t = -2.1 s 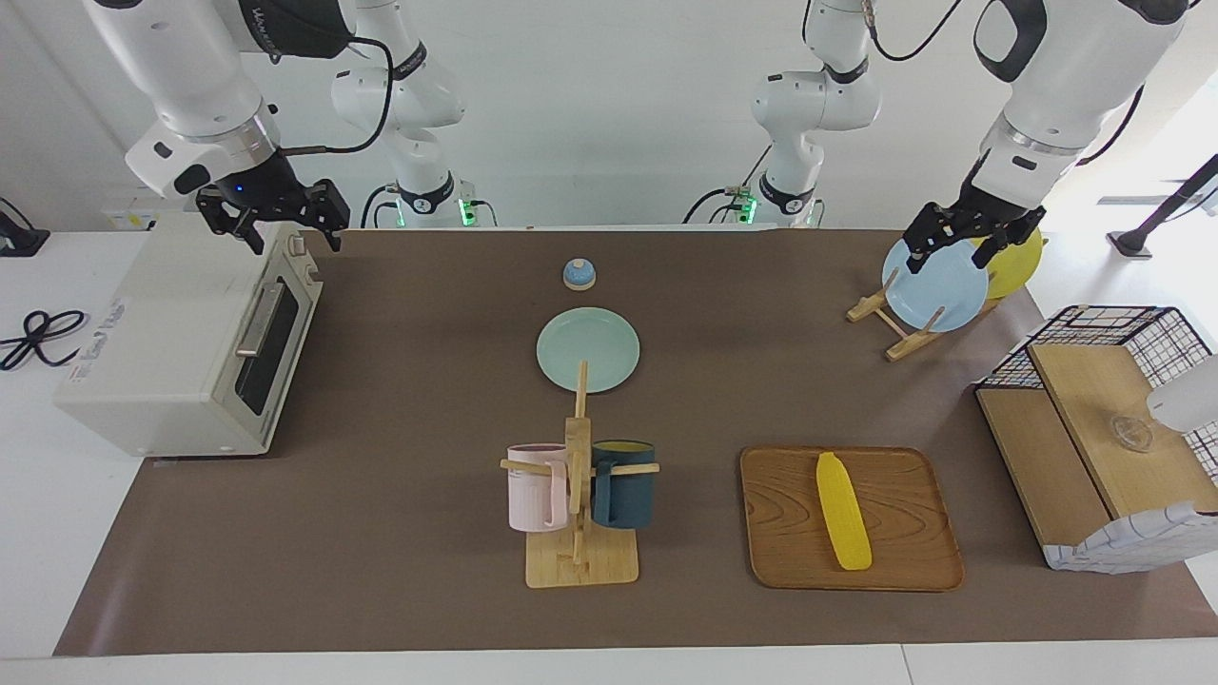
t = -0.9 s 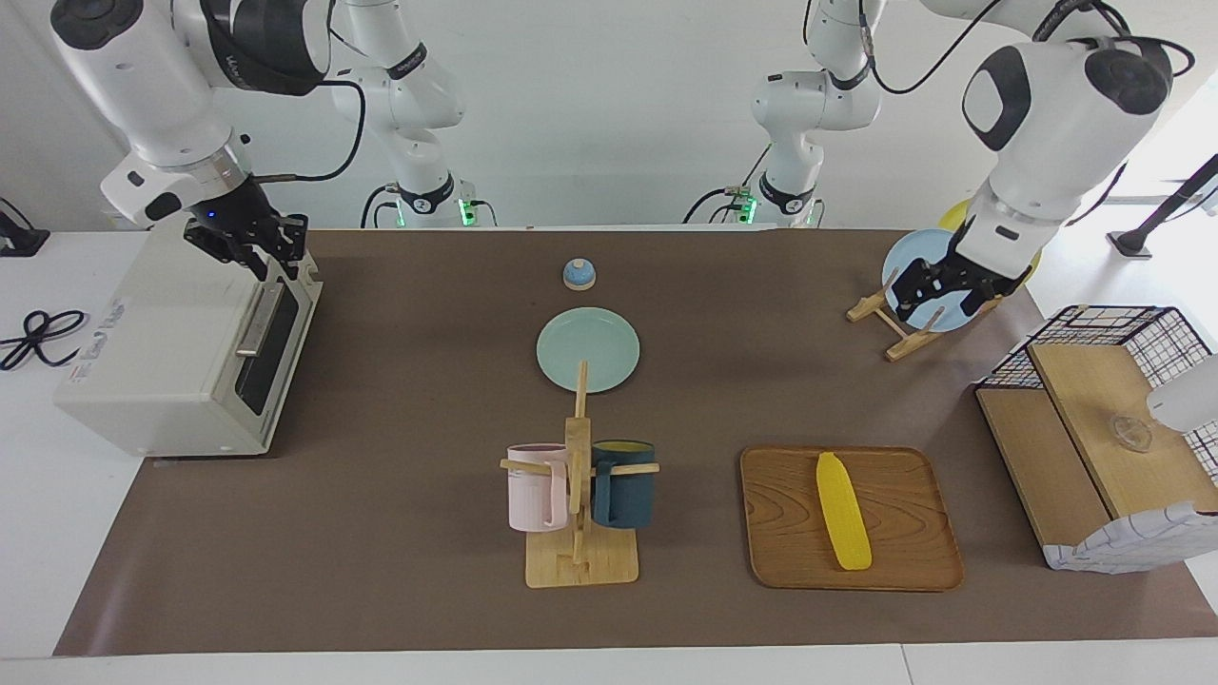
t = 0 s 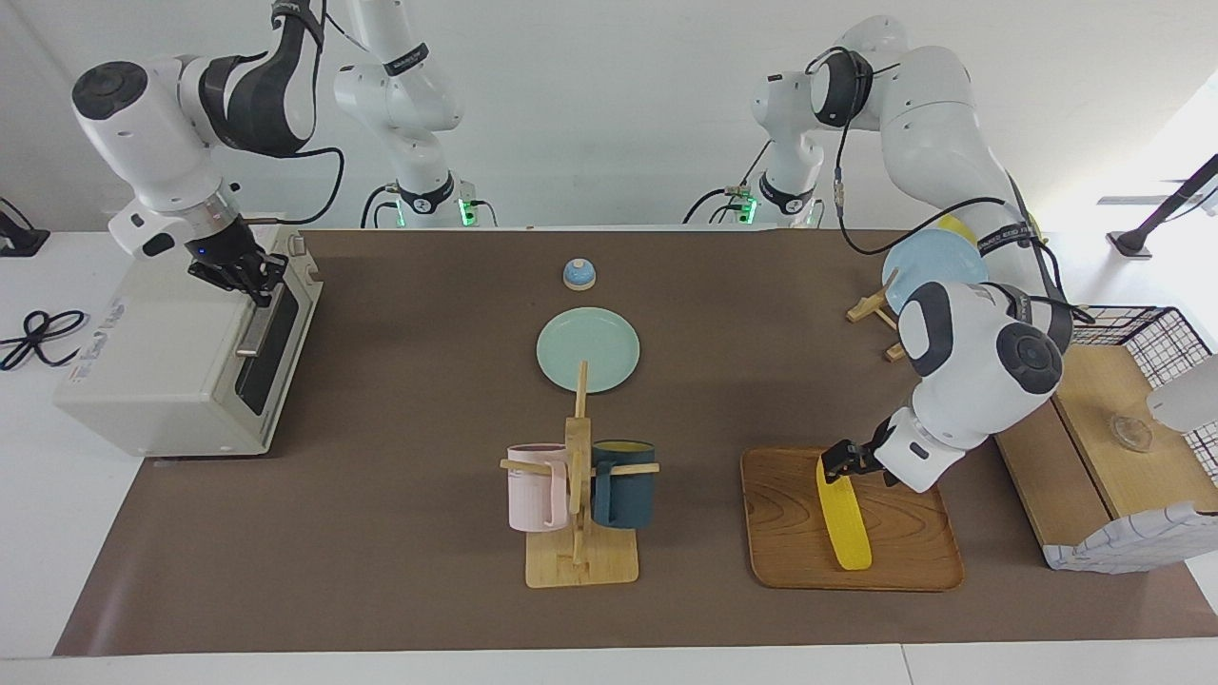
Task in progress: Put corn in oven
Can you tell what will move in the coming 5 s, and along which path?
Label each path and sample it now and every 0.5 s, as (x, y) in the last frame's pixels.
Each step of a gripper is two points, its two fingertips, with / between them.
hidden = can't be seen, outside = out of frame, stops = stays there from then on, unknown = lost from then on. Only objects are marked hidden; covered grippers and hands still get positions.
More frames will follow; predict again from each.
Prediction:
yellow corn cob: (843, 510) (843, 510) (843, 510) (843, 505) (813, 454) (724, 335) (649, 313) (599, 330) (590, 341) (586, 344) (581, 346)
oven door with glass window: (276, 348) (276, 348) (277, 348) (282, 348) (298, 352) (317, 362) (325, 366) (331, 371) stops
robot's left gripper: (838, 487)/(892, 487) (849, 513)/(907, 514) (829, 520)/(885, 522) (833, 527)/(865, 528) (824, 495)/(855, 492) (718, 356)/(749, 353) (612, 321)/(641, 321) (580, 343)/(608, 344) (571, 351)/(599, 353) (565, 352)/(605, 354) (606, 340)/(656, 338)
robot's right gripper: (262, 305)/(262, 305) (258, 306)/(259, 306) (262, 308)/(263, 308) (277, 314)/(278, 314) (326, 335)/(327, 335) (367, 364)/(367, 364) (379, 375)/(380, 375) (385, 376)/(386, 376) (384, 377)/(385, 377) (354, 368)/(393, 366) (339, 326)/(399, 321)

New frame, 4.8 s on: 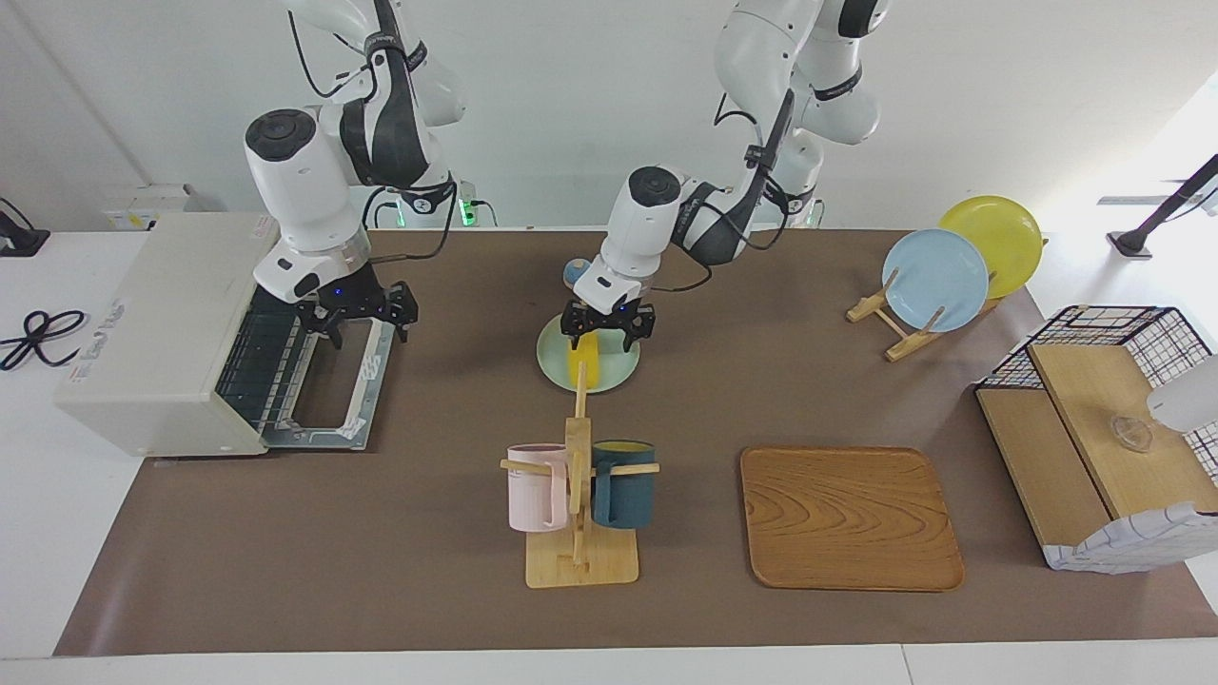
yellow corn cob: (582, 346) (580, 346) (579, 346) (579, 346) (579, 346) (566, 345) (537, 346) (469, 344) (362, 342) (293, 347) (279, 348)
light green plate: (588, 350) (588, 350) (588, 350) (588, 350) (588, 350) (577, 349) (547, 348) (476, 346) (369, 343) (299, 347) (282, 348)
robot's left gripper: (575, 350)/(622, 350) (679, 317)/(731, 311) (832, 276)/(889, 269) (884, 254)/(944, 245) (897, 259)/(958, 249) (902, 289)/(964, 279) (897, 282)/(958, 274) (898, 267)/(959, 259) stops
robot's right gripper: (340, 347)/(401, 341) (355, 308)/(418, 303) (527, 308)/(584, 311) (608, 343)/(656, 347) (610, 354)/(643, 355) (620, 351)/(624, 351) (598, 345)/(599, 345) (494, 346)/(495, 346) (391, 343)/(393, 343) (344, 349)/(345, 350) (334, 349)/(336, 350)

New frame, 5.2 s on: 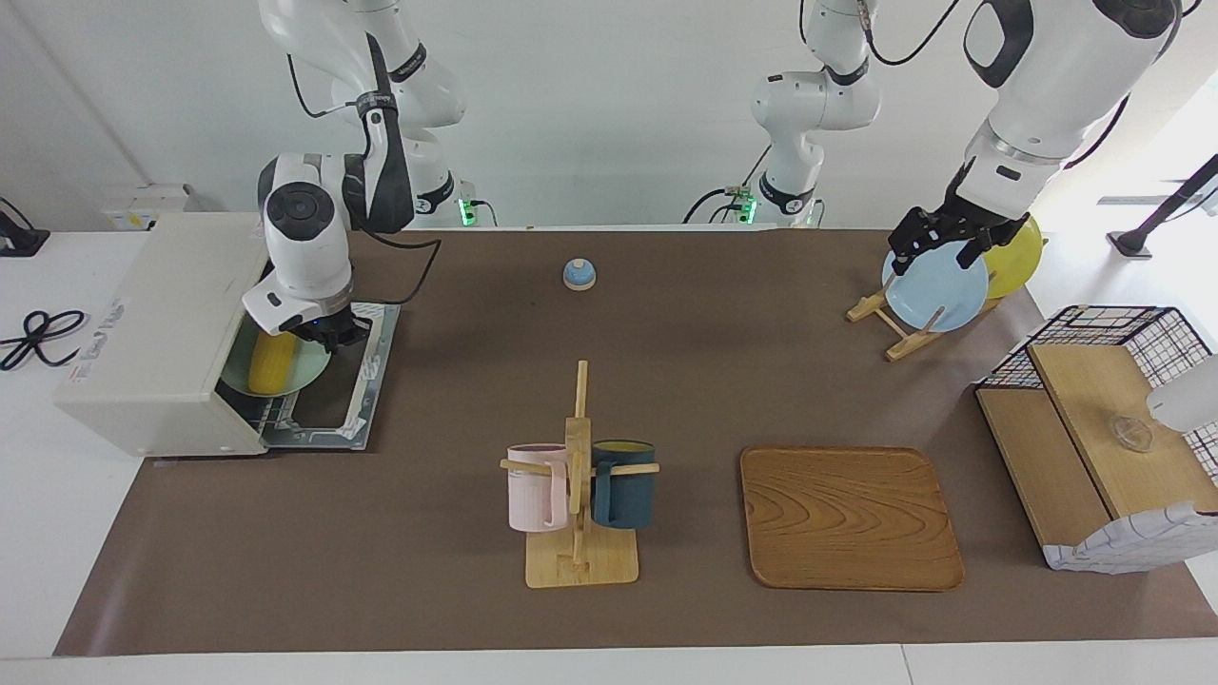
oven door with glass window: (333, 373) (333, 373) (333, 373) (333, 373) (333, 373) (333, 373) (333, 373) (333, 373) (323, 365) (300, 355) (276, 348)
robot's right gripper: (330, 350)/(332, 350) (315, 351)/(316, 351) (313, 351)/(320, 351) (292, 353)/(321, 355) (296, 346)/(339, 347) (386, 345)/(387, 345) (418, 349)/(419, 349) (406, 340)/(407, 340) (389, 335)/(390, 335) (313, 310)/(314, 310) (266, 302)/(268, 302)

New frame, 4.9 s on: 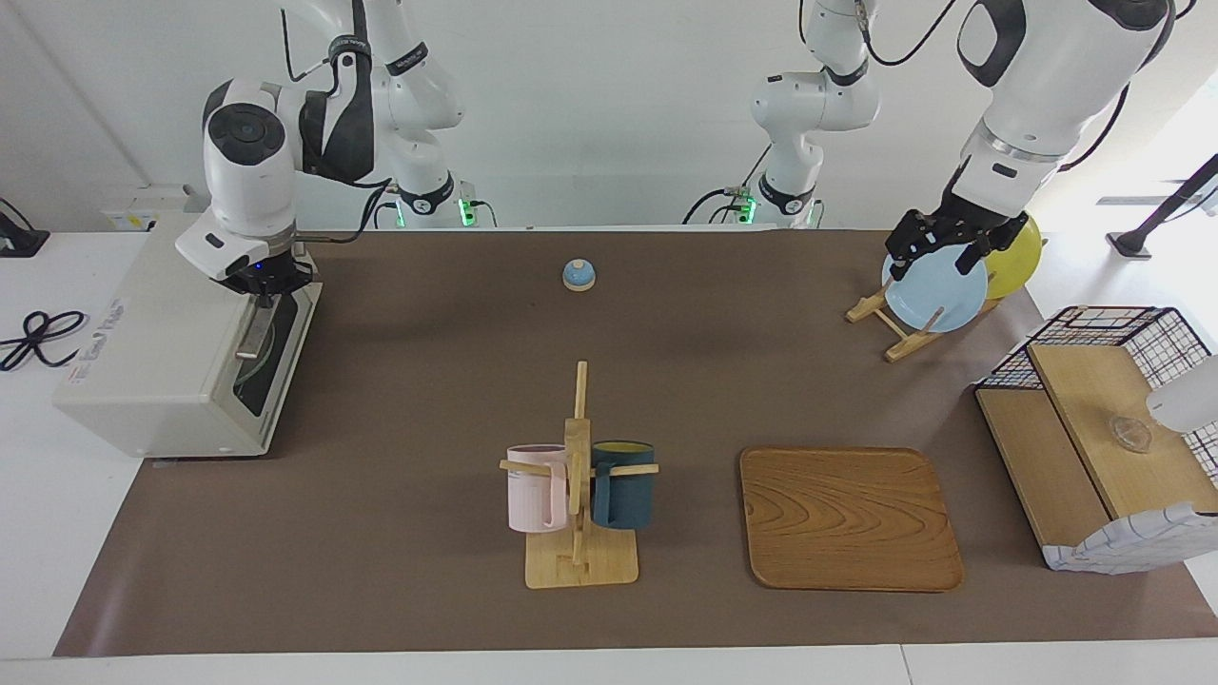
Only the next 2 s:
robot's right gripper: (264, 302)/(265, 302) (274, 309)/(298, 309) (266, 289)/(334, 284) (264, 278)/(334, 274) (248, 271)/(318, 269)

